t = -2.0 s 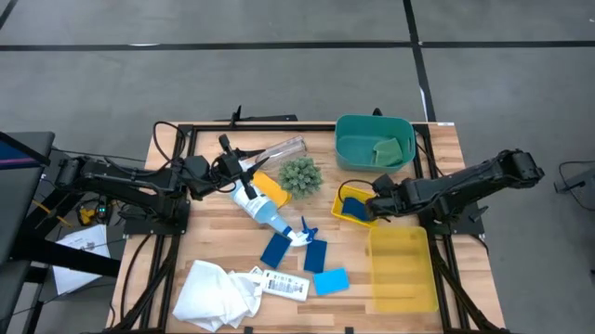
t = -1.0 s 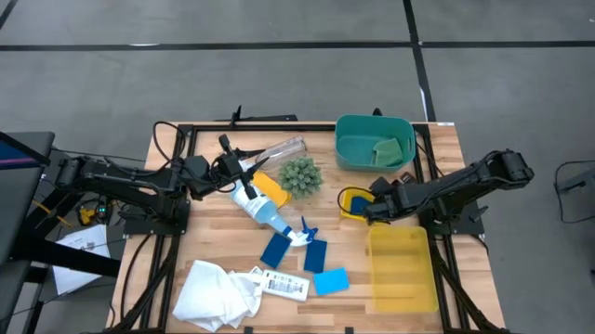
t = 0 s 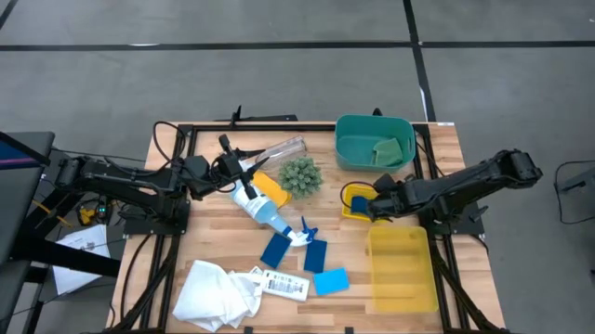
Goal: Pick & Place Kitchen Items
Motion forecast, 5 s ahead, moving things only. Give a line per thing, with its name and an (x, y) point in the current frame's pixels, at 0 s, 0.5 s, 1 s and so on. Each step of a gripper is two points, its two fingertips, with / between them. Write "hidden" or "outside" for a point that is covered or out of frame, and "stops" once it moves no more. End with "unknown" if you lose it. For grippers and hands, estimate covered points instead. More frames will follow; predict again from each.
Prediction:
robot's left gripper: (266, 150)/(269, 156) (266, 150)/(269, 156) (266, 150)/(269, 156) (266, 150)/(269, 156) (266, 152)/(270, 158) (269, 186)/(270, 192) (265, 253)/(262, 259) (263, 270)/(261, 277) (256, 271)/(253, 286) stops
robot's right gripper: (382, 195)/(390, 190) (386, 190)/(393, 185) (386, 187)/(393, 181) (377, 184)/(384, 178) (385, 185)/(390, 177) (390, 177)/(395, 169) (389, 180)/(393, 171) (388, 181)/(392, 172) (387, 185)/(390, 175) stops

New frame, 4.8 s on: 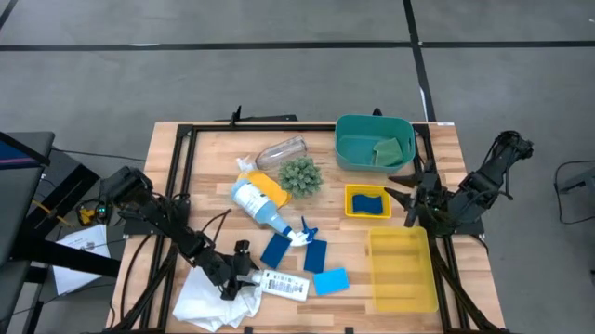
white bottle with blue label: (282, 285) (280, 283) (277, 282) (280, 272) (289, 252) (284, 239) (249, 237) (242, 237) (246, 240) (244, 243) (243, 247)
robot's left gripper: (258, 272)/(254, 286) (258, 276)/(255, 286) (255, 280)/(253, 286) (251, 254)/(248, 262) (269, 232)/(267, 238) (259, 224)/(256, 229) (214, 228)/(212, 235) (213, 224)/(212, 231) (226, 226)/(225, 232) (216, 210)/(214, 217) (218, 220)/(217, 228)

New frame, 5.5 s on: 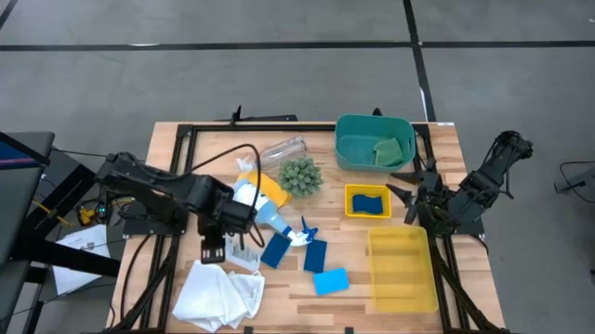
white bottle with blue label: (241, 250) (226, 254) (234, 238) (230, 243) (219, 255) (217, 256) (217, 256) (217, 255) (209, 262) (204, 267) (204, 267)
robot's left gripper: (213, 243)/(213, 250) (198, 249)/(200, 256) (212, 228)/(215, 234) (208, 235)/(210, 241) (194, 252)/(197, 258) (190, 252)/(193, 258) (195, 247)/(199, 254) (195, 246)/(200, 254) (196, 245)/(202, 253) (197, 240)/(202, 249) (203, 243)/(209, 260)

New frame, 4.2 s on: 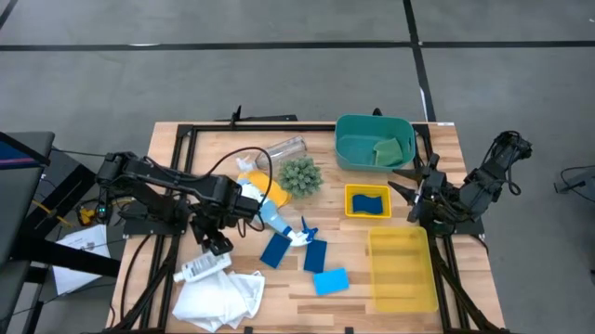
white bottle with blue label: (204, 267) (204, 267) (204, 267) (204, 267) (202, 267) (216, 258) (240, 239) (265, 207) (289, 194) (291, 187) (292, 180)
robot's left gripper: (197, 245)/(202, 253) (196, 241)/(200, 251) (199, 246)/(206, 265) (211, 248)/(219, 270) (213, 248)/(221, 268) (218, 248)/(224, 262) (249, 223)/(252, 238) (272, 195)/(273, 216) (281, 170)/(281, 191) (281, 159)/(279, 180) (281, 157)/(279, 180)
robot's right gripper: (388, 182)/(392, 172) (387, 184)/(391, 174) (387, 186)/(391, 175) (387, 186)/(391, 176) (387, 186)/(391, 176) (387, 186)/(390, 176) (387, 186)/(391, 175) (384, 188)/(388, 178) (356, 197)/(361, 186) (332, 198)/(342, 182) (329, 199)/(339, 182)

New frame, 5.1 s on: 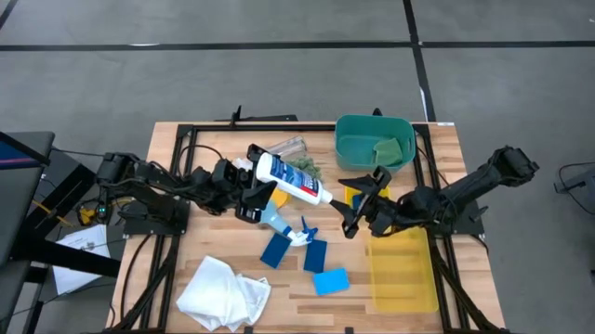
white bottle with blue label: (292, 179) (284, 178) (287, 174) (286, 173) (288, 172) (294, 173) (294, 172) (297, 176) (297, 173) (295, 169) (298, 168)
robot's right gripper: (327, 199)/(337, 181) (312, 203)/(321, 186) (313, 199)/(323, 181) (313, 197)/(323, 179) (312, 193)/(322, 175) (313, 188)/(321, 173) (315, 187)/(321, 176) (313, 193)/(322, 176) (314, 193)/(322, 179) (315, 189)/(322, 177) (319, 188)/(324, 180)

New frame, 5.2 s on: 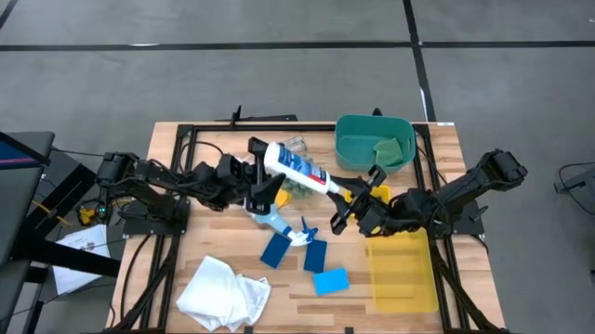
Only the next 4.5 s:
white bottle with blue label: (300, 169) (310, 155) (320, 141) (327, 148) (332, 185) (339, 222) (365, 264) (394, 285) hidden (415, 279)
robot's left gripper: (284, 144)/(285, 173) (289, 136)/(299, 164) (295, 159)/(297, 181) (296, 178)/(294, 197) stops
robot's right gripper: (323, 186)/(328, 179) (342, 161)/(349, 154) (351, 145)/(357, 138) (347, 156)/(351, 149) (346, 187)/(349, 181) (358, 222)/(363, 217) (380, 261)/(386, 258) (401, 282)/(409, 280) (416, 276)/(423, 273) (426, 283)/(432, 277)

